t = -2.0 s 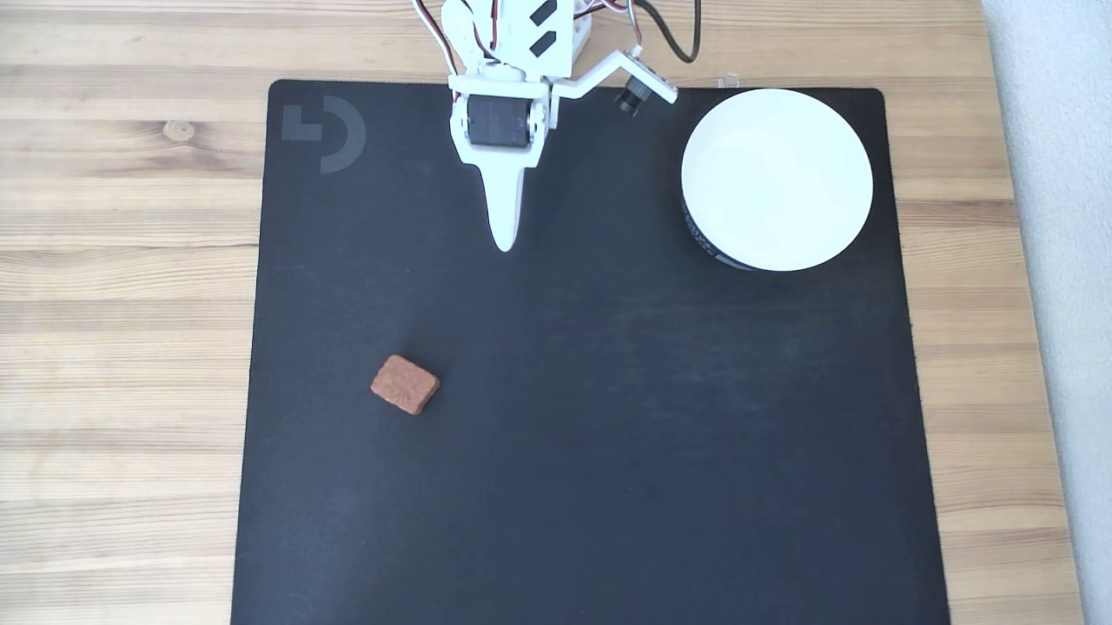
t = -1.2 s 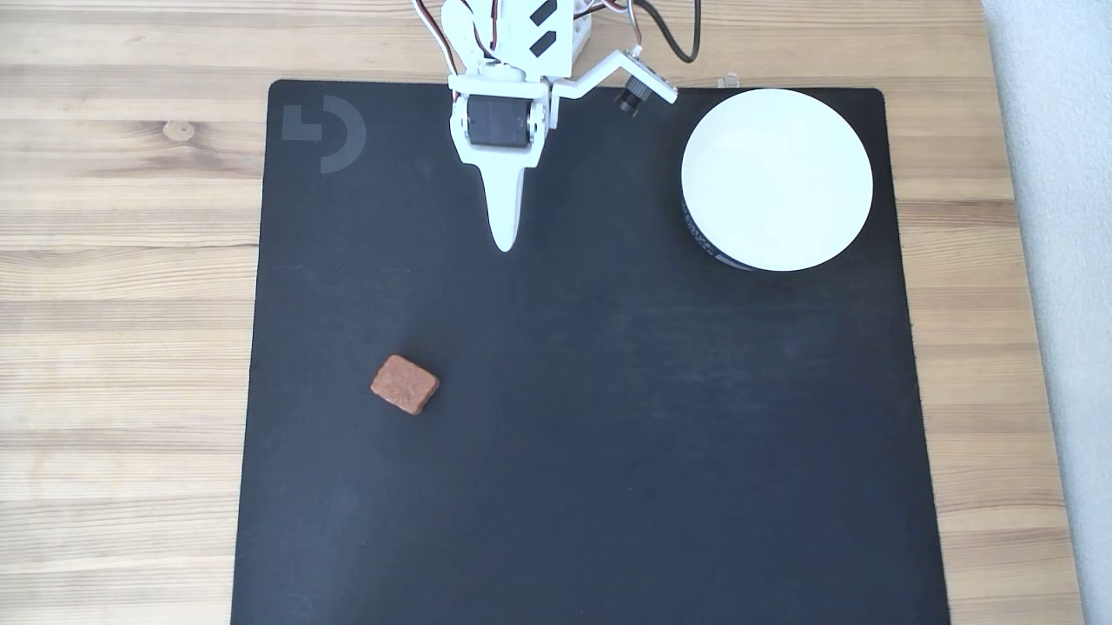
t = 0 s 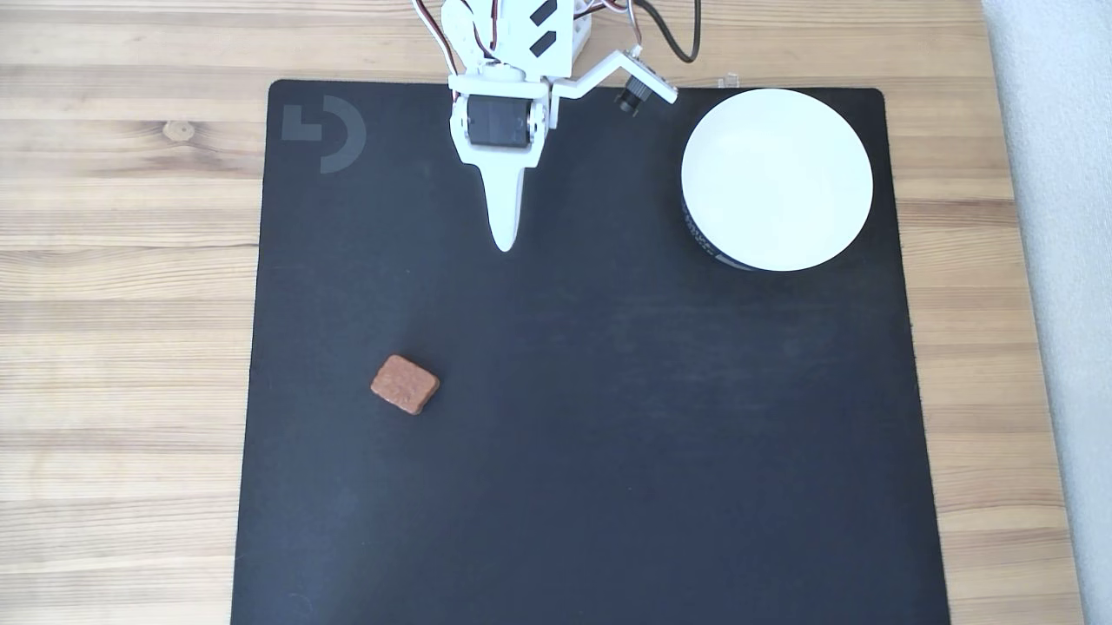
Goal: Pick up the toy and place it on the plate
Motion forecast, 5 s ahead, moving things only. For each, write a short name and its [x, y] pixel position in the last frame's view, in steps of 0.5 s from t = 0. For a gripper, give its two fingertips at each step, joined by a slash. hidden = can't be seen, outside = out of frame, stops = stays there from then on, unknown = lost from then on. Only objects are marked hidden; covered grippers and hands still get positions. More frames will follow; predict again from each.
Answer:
gripper: [504, 248]/[504, 248] [504, 248]/[504, 248] [504, 248]/[504, 248] [504, 248]/[504, 248] [504, 248]/[504, 248] [503, 243]/[503, 243] [499, 249]/[499, 249] [442, 358]/[442, 358] [401, 414]/[401, 414] [400, 399]/[399, 399] [370, 355]/[370, 355]

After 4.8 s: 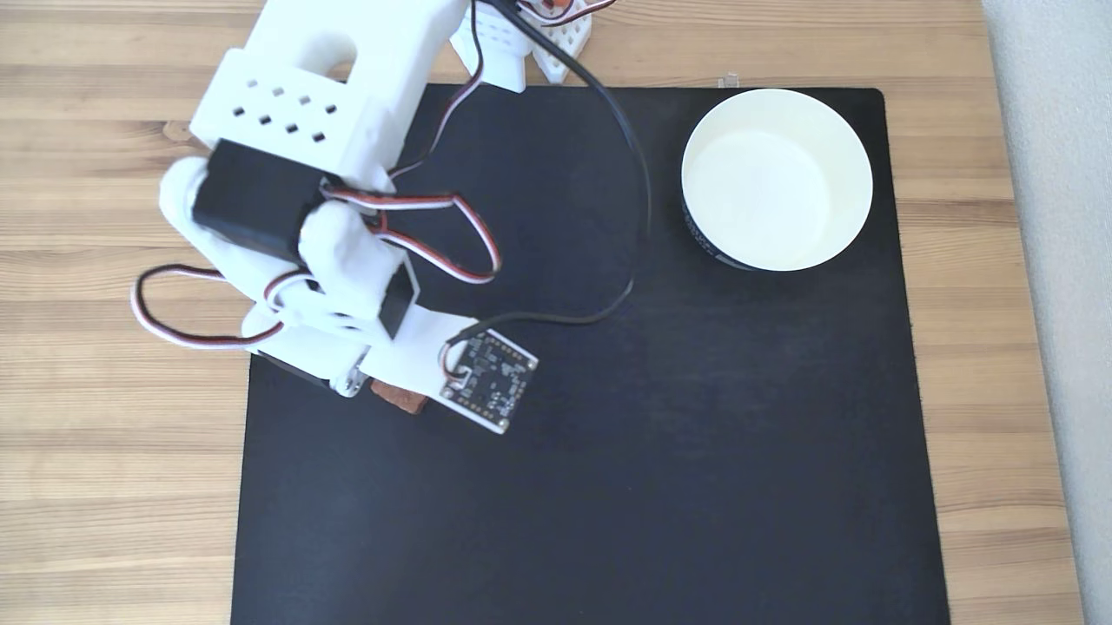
brown toy block: [405, 384] [405, 384] [405, 384] [405, 384] hidden hidden hidden [573, 396] [883, 205] [822, 158] [764, 161]
gripper: [377, 357]/[377, 357] [376, 369]/[374, 372] [395, 363]/[360, 412] [415, 360]/[386, 404] [424, 361]/[398, 403] [425, 360]/[402, 397] [424, 385]/[414, 398] [607, 401]/[598, 420] [881, 197]/[890, 208] [827, 156]/[831, 165] [758, 161]/[761, 169]

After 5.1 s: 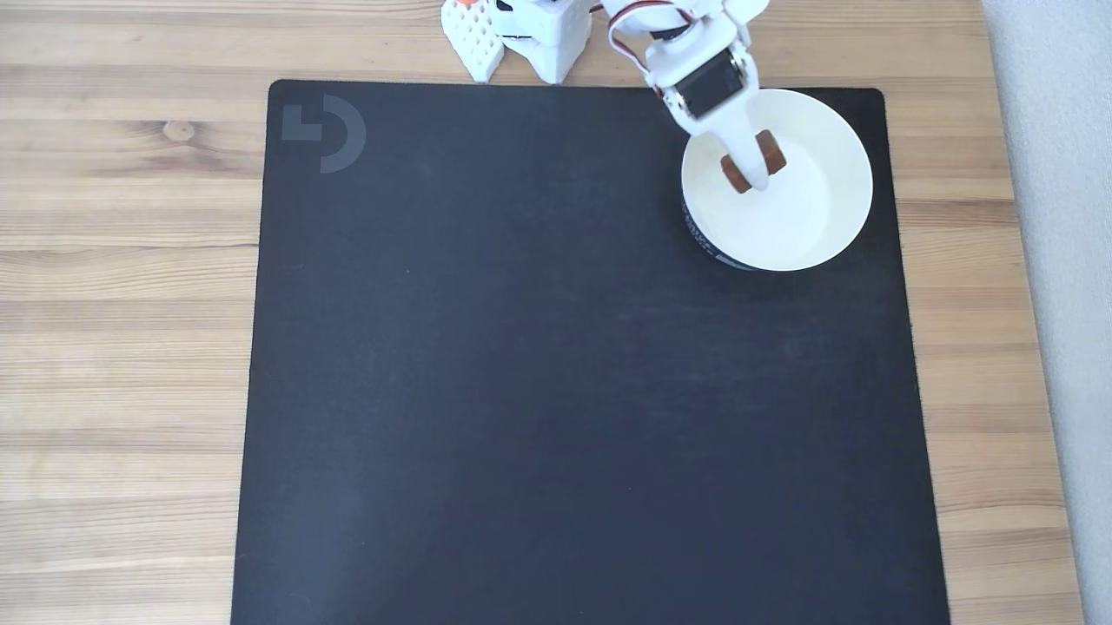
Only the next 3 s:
brown toy block: [752, 161] [777, 241] stops
gripper: [759, 160]/[762, 169] [778, 160]/[785, 182] [660, 222]/[659, 222] [506, 268]/[505, 268] [509, 249]/[509, 249] stops

